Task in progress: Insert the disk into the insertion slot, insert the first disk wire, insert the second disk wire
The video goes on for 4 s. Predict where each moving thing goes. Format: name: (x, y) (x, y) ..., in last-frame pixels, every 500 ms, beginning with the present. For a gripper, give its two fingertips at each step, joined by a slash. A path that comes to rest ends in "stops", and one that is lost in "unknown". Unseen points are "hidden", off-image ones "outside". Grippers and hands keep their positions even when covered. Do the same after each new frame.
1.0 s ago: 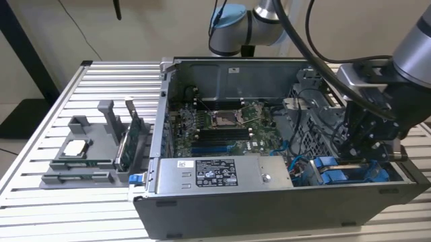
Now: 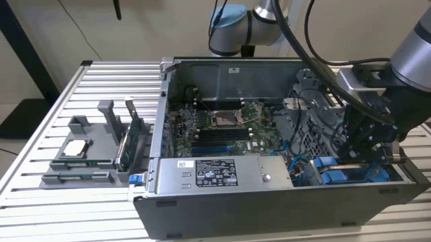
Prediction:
gripper: (345, 155)/(346, 157) (344, 154)/(346, 158) (347, 148)/(350, 155) (350, 144)/(353, 151) (352, 140)/(356, 147) (354, 138)/(358, 145) stops

